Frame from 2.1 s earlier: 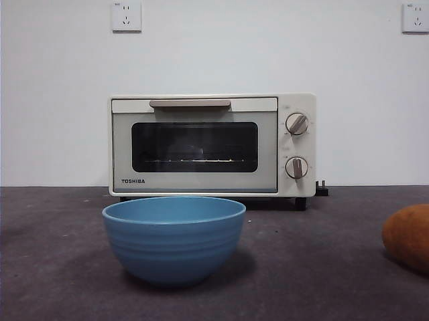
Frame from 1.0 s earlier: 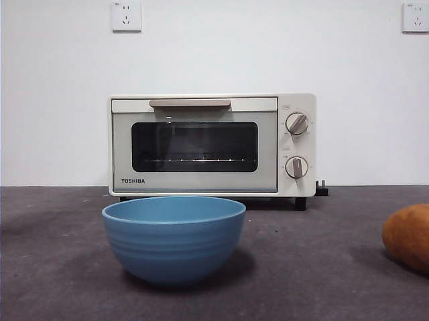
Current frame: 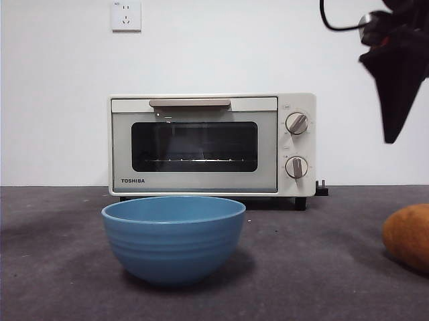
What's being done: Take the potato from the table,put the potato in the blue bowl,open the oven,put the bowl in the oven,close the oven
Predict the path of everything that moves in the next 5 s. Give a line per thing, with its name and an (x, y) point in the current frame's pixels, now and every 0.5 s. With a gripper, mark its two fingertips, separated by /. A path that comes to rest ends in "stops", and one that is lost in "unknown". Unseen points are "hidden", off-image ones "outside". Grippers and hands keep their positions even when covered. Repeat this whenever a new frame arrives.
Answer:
brown potato: (414, 238) (414, 238) (413, 231) (344, 163) (196, 126) (182, 195) (179, 229) stops
left gripper: outside outside (2, 76)/(10, 73) (5, 76)/(13, 73) (10, 76)/(19, 72) outside outside outside (117, 52)/(122, 48) (168, 78)/(172, 76) (172, 101)/(177, 99)
right gripper: (389, 142)/(428, 150) (381, 203)/(428, 211) (400, 246)/(428, 247) (310, 169)/(368, 176) (156, 132)/(227, 140) (135, 195)/(214, 196) (132, 148)/(225, 163) (167, 29)/(243, 55) outside (426, 71)/(428, 76) (419, 77)/(423, 83)

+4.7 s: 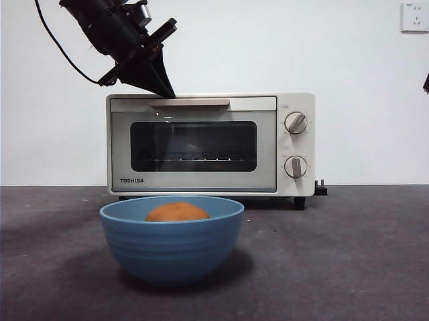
brown potato: (179, 231) (179, 231) (179, 231) (179, 231) (179, 231) (179, 231) (179, 231) (179, 231) (179, 231) (189, 215) (202, 119)
blue bowl: (174, 239) (174, 239) (174, 239) (174, 239) (174, 239) (174, 239) (174, 239) (174, 239) (174, 239) (185, 224) (202, 123)
oven door with glass window: (194, 144) (193, 145) (193, 145) (181, 182) (179, 197) stops
left gripper: (171, 100)/(176, 98) (173, 102)/(177, 100) (181, 103)/(186, 101) (142, 186)/(148, 184) (122, 199)/(129, 195) (67, 141)/(77, 137) outside outside outside outside outside
right gripper: (424, 88)/(428, 94) (415, 68)/(418, 73) outside outside outside outside (265, 130)/(269, 133) (240, 164)/(279, 175) (218, 217)/(286, 233) (244, 211)/(251, 215) (242, 123)/(244, 125)

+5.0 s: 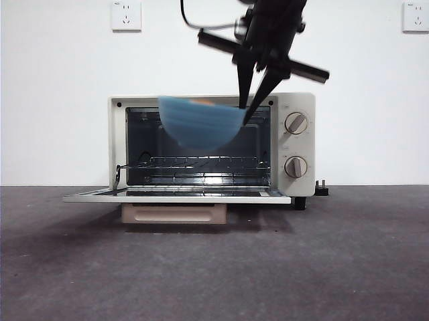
brown potato: (201, 118) (215, 127) (223, 135) (221, 139) hidden hidden hidden hidden hidden hidden hidden
blue bowl: (201, 122) (215, 132) (223, 140) (219, 145) stops
left gripper: outside outside outside outside outside outside (23, 118)/(34, 114) (40, 173)/(49, 168) (44, 214)/(52, 209) (42, 217)/(48, 212) (53, 214)/(58, 210)
right gripper: (241, 122)/(244, 125) (248, 132)/(251, 134) (251, 141)/(254, 143) (243, 143)/(254, 146) (239, 101)/(260, 108) outside outside outside outside outside outside

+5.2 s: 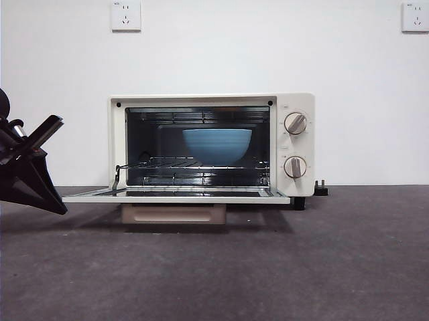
blue bowl: (217, 146) (219, 142) (220, 137) (220, 140) stops
oven door with glass window: (178, 200) (179, 190) (187, 159) (194, 144) stops
left gripper: (62, 215)/(67, 211) (78, 207)/(82, 203) (102, 169)/(104, 166) (124, 127)/(126, 124) (113, 110)/(116, 107) (24, 38)/(32, 35) outside outside outside outside outside
right gripper: outside outside outside outside outside outside outside outside (410, 70)/(415, 76) (401, 63)/(405, 68) (398, 61)/(403, 66)

